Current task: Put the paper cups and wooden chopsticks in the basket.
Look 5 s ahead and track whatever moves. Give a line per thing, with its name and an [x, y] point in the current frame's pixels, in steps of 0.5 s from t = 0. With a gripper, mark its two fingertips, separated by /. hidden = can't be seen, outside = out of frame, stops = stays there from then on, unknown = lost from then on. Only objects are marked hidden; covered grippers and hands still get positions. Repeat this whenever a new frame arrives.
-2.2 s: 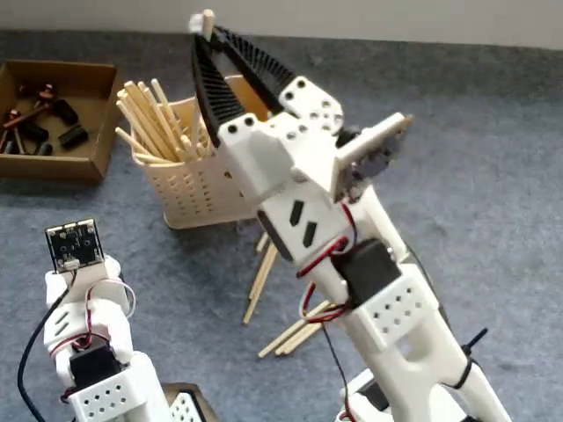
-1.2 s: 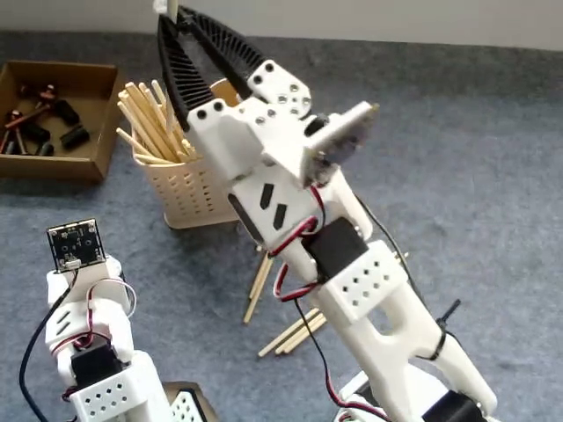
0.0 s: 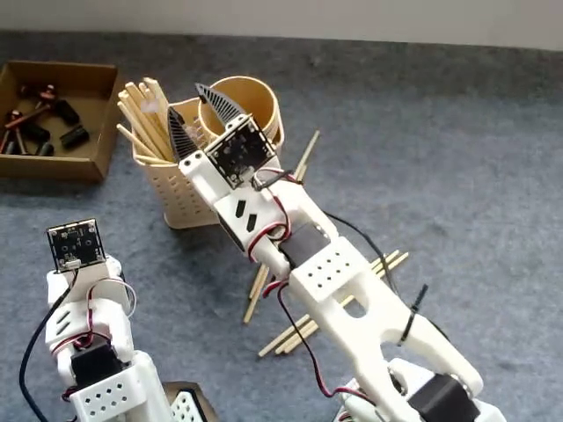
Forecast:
wooden chopstick: [337, 302] [337, 302] [337, 302] [337, 302] [337, 302] [337, 302] [337, 302] [340, 304] [344, 306] [345, 298] [336, 283]
wooden chopstick: [347, 303] [347, 303] [347, 303] [347, 303] [347, 303] [347, 303] [347, 303] [347, 306] [351, 308] [352, 299] [343, 283]
right gripper: [169, 107]/[196, 84] [214, 140]/[245, 114] [290, 178]/[321, 167] [353, 216]/[385, 217] [369, 249]/[400, 253] [374, 262]/[400, 272] [374, 264]/[398, 275] [372, 266]/[387, 276] [368, 262]/[381, 269] [370, 249]/[384, 256] [358, 227]/[372, 232]

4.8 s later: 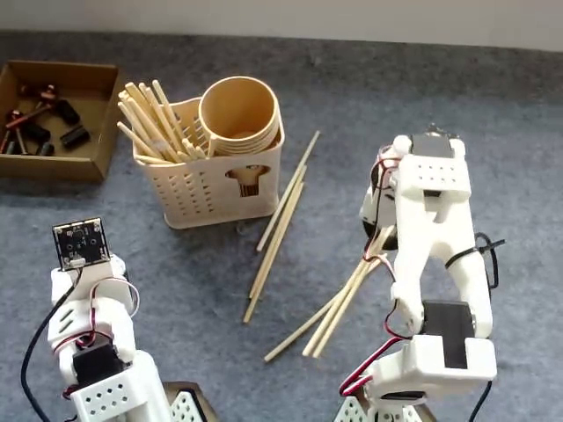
wooden chopstick: [347, 291] [319, 270] [284, 239] [234, 174] [193, 100] [180, 70] [186, 102] [186, 130] [162, 135] [152, 120] [152, 120]
wooden chopstick: [355, 292] [326, 269] [291, 235] [241, 168] [200, 94] [186, 65] [192, 98] [196, 126] [196, 130] [197, 134] [197, 134]
right gripper: [373, 239]/[386, 245] [336, 208]/[350, 212] [286, 174]/[304, 175] [225, 114]/[249, 112] [186, 44]/[214, 41] [171, 21]/[201, 18] [175, 62]/[200, 57] [179, 100]/[202, 89] [189, 118]/[218, 97] [207, 135]/[232, 117] [242, 170]/[252, 167]

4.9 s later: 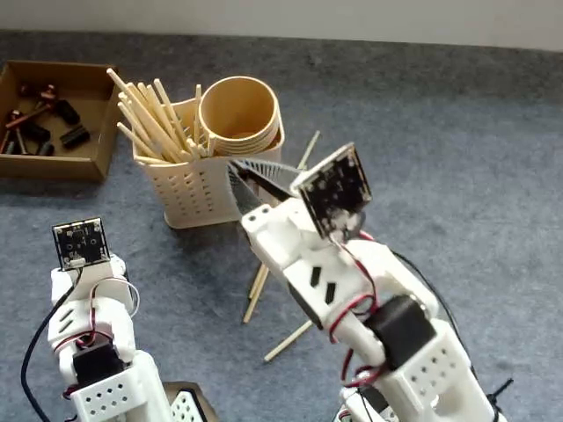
wooden chopstick: [326, 308] [326, 308] [326, 308] [326, 308] [326, 308] [329, 310] [338, 317] [339, 311] [345, 296] [351, 282] [357, 255]
left gripper: [85, 263]/[94, 261] [85, 263]/[94, 261] [85, 263]/[94, 261] [85, 263]/[94, 261] [85, 263]/[94, 261] [85, 263]/[94, 261] [85, 263]/[94, 261] [88, 262]/[97, 261] [104, 259]/[112, 258] [119, 256]/[128, 255] [131, 253]/[140, 253]
right gripper: [228, 164]/[237, 159] [301, 197]/[312, 197] [374, 231]/[387, 236] [366, 256]/[387, 266] [362, 263]/[381, 273] [359, 268]/[374, 278] [360, 267]/[369, 272] [364, 253]/[374, 257] [369, 243]/[379, 248] [374, 234]/[385, 238] [377, 213]/[387, 218]

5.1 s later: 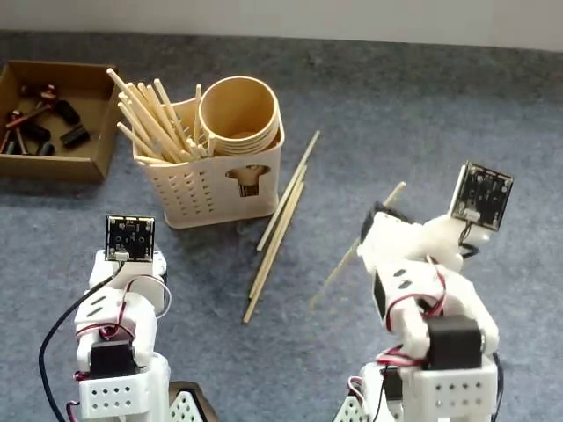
wooden chopstick: [152, 120] [152, 120] [152, 120] [152, 120] [152, 120] [161, 132] [164, 139] [165, 142] stops
wooden chopstick: [358, 245] [329, 172] [300, 98] [242, 61] [192, 114] [181, 152] [179, 159] stops
left gripper: [131, 253]/[140, 253] [127, 254]/[136, 254] [123, 255]/[131, 255] [114, 256]/[123, 255] [111, 256]/[120, 255] [111, 256]/[120, 255] [111, 256]/[120, 255] [111, 256]/[120, 255] [110, 255]/[119, 255] [103, 253]/[111, 252] [96, 251]/[105, 251]
right gripper: [376, 205]/[386, 209] [355, 139]/[366, 143] [334, 73]/[346, 77] [267, 34]/[282, 36] [179, 85]/[192, 80] [157, 132]/[168, 125] [189, 141]/[210, 130] [232, 140]/[269, 125] [272, 142]/[320, 124] [291, 166]/[327, 161] [300, 179]/[325, 185]

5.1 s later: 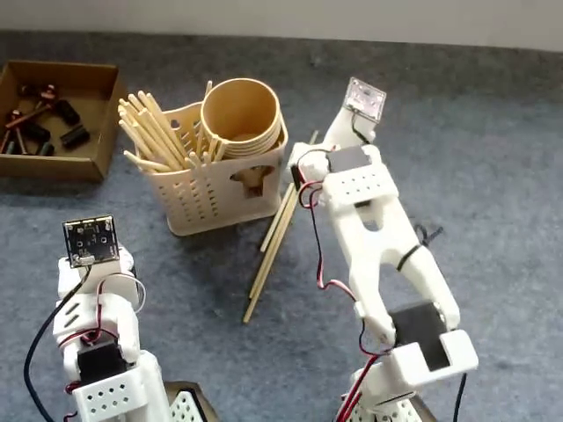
left gripper: [95, 251]/[104, 251] [94, 252]/[103, 251] [96, 251]/[105, 250] [111, 242]/[126, 240] [150, 229]/[175, 227] [194, 225]/[222, 229] [220, 228]/[246, 233] [246, 231]/[269, 238] [267, 233]/[288, 241] [271, 231]/[287, 238] [274, 229]/[285, 234]
right gripper: [296, 177]/[321, 185] [295, 178]/[318, 187] [296, 179]/[318, 189] [308, 178]/[330, 190] [346, 190]/[366, 204] [400, 223]/[415, 241] [410, 227]/[423, 245] [420, 231]/[431, 249] [427, 234]/[437, 252] stops

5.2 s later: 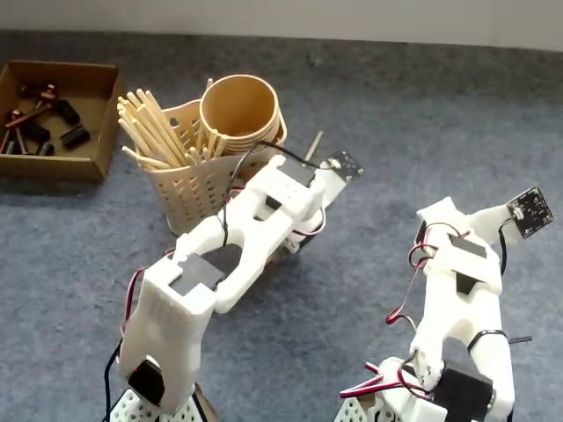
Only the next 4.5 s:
wooden chopstick: [267, 250] hidden hidden hidden hidden hidden [178, 61] [165, 63] [162, 91] [170, 128]
wooden chopstick: [278, 232] hidden hidden hidden hidden hidden [224, 47] [306, 60] [301, 57] [301, 56]
left gripper: [275, 229]/[284, 233] [273, 214]/[281, 219] [270, 200]/[278, 205] [261, 179]/[271, 184] [229, 134]/[242, 138] [198, 89]/[214, 91] [173, 64]/[190, 65] [159, 69]/[172, 68] [147, 75]/[172, 73] [112, 88]/[156, 84]

